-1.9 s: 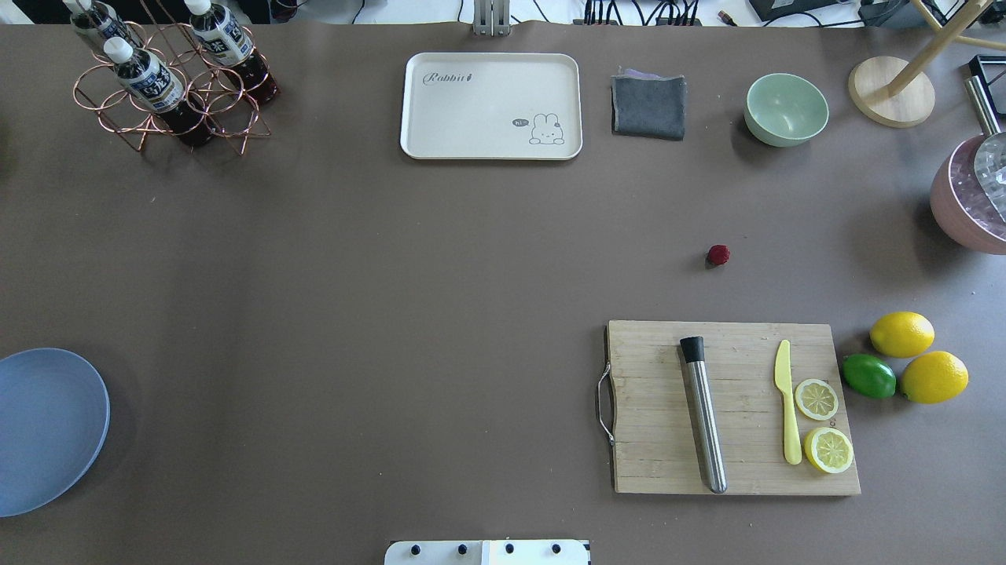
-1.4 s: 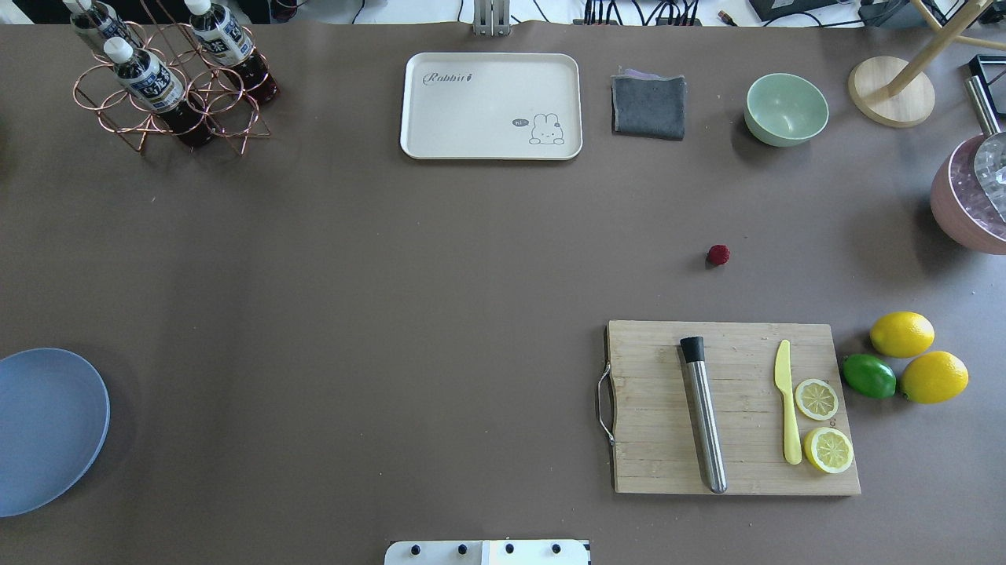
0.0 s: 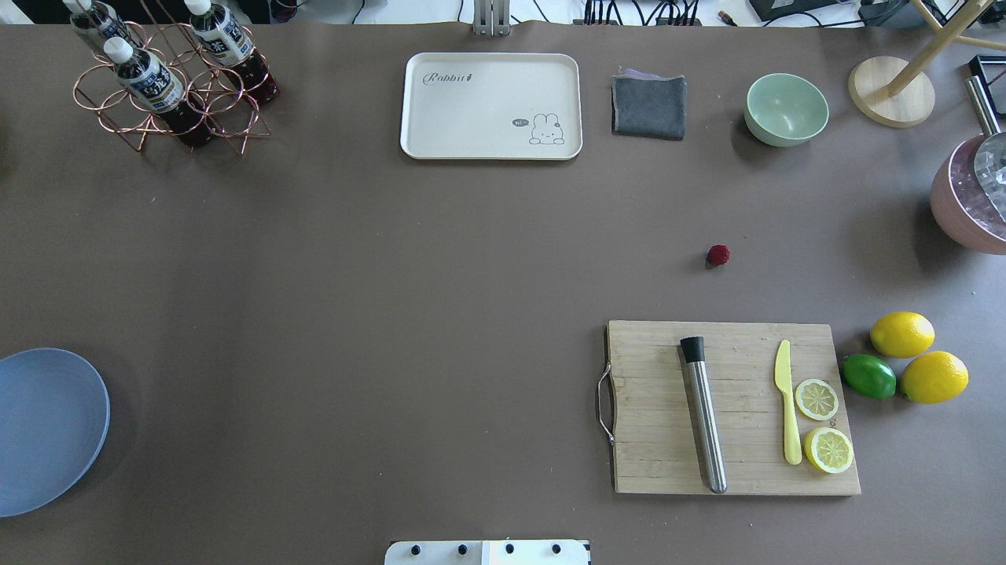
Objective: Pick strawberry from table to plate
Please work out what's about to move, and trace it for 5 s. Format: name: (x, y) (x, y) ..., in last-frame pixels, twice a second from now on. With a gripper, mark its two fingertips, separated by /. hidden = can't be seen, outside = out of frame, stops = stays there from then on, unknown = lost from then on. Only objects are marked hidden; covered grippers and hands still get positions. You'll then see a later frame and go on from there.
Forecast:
blue plate: (22, 433) (22, 433) (22, 433) (22, 433) (22, 433) (26, 435) (32, 439) (70, 417) (173, 346) (310, 257) (415, 249)
left gripper: outside outside outside outside outside outside outside outside (115, 331)/(110, 336) (247, 247)/(243, 252) (350, 240)/(346, 245)

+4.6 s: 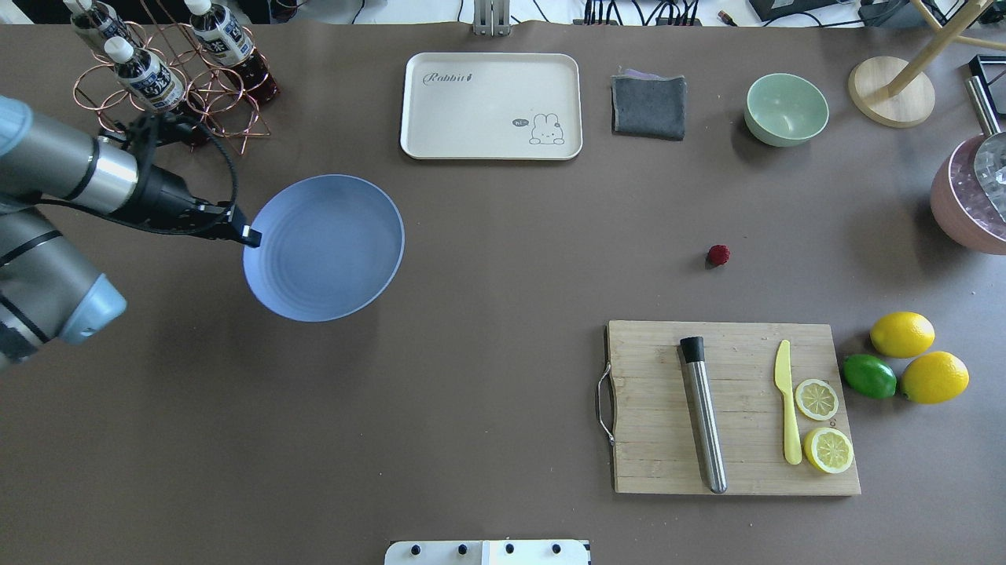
blue plate: (324, 248) (425, 249) (470, 263) (500, 275) stops
red strawberry: (718, 254) (718, 254) (718, 254) (718, 254) (718, 254) (718, 254) (718, 254) (718, 254) (718, 254) (718, 254) (689, 246)
left gripper: (261, 239)/(256, 243) (361, 240)/(356, 245) (413, 248)/(407, 252) (448, 254)/(442, 259) outside outside outside outside outside outside outside
right gripper: outside outside outside outside outside outside (796, 214)/(857, 221) (719, 234)/(780, 240) (695, 246)/(748, 252) (698, 251)/(735, 255) (678, 243)/(700, 248)

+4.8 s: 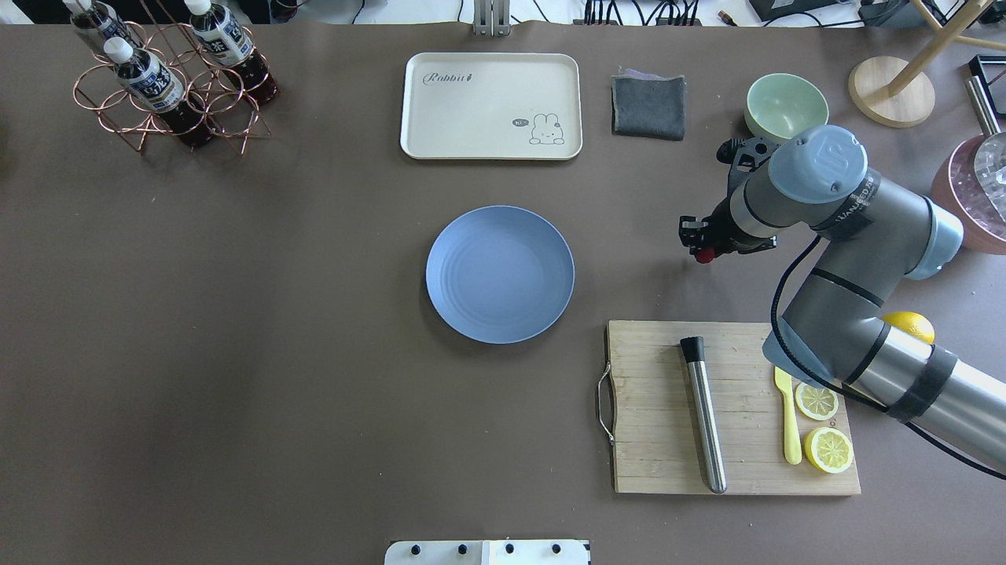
red strawberry: (706, 253) (648, 235) (552, 236) (515, 250) (494, 267) (468, 277) (458, 264) stops
right gripper: (695, 251)/(717, 256) (637, 232)/(659, 237) (541, 233)/(563, 239) (504, 246)/(526, 253) (483, 262)/(505, 270) (470, 268)/(514, 282) (505, 217)/(562, 235) (629, 172)/(697, 187) (782, 171)/(852, 171) (910, 187)/(979, 176) outside

